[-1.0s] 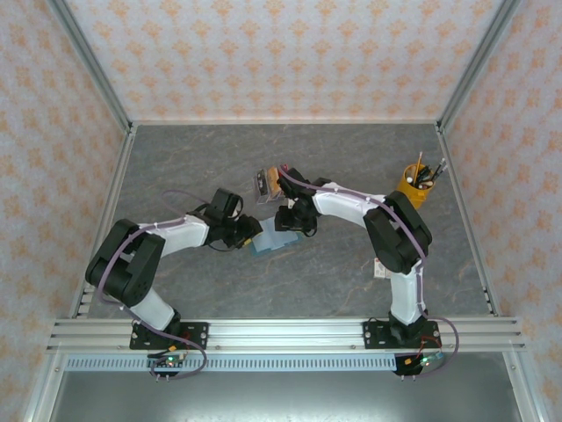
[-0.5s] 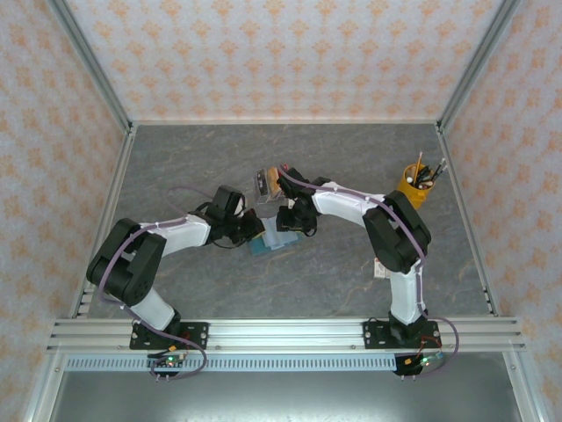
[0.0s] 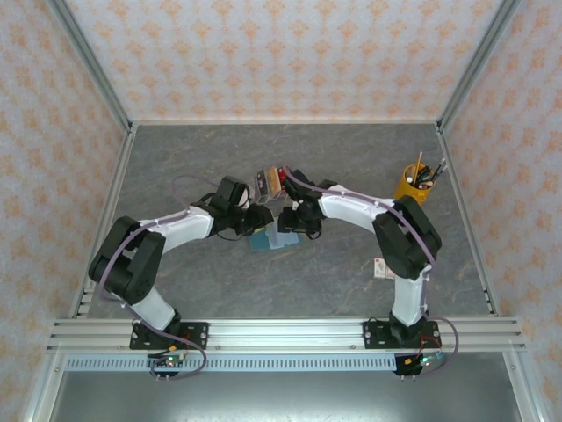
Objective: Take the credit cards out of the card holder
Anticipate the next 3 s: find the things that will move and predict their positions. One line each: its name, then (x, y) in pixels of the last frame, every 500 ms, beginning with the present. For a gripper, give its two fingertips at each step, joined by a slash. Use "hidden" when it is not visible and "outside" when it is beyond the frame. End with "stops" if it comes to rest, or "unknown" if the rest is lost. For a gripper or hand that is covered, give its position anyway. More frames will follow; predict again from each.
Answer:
robot's left gripper: (266, 225)/(273, 221) (200, 211)/(226, 198) (148, 209)/(181, 194) (133, 225)/(165, 211) (151, 213)/(184, 206) (163, 205)/(194, 200) (167, 199)/(198, 195)
robot's right gripper: (284, 230)/(298, 231) (305, 190)/(337, 194) (354, 183)/(388, 188) (386, 189)/(419, 198) (380, 193)/(411, 200) stops

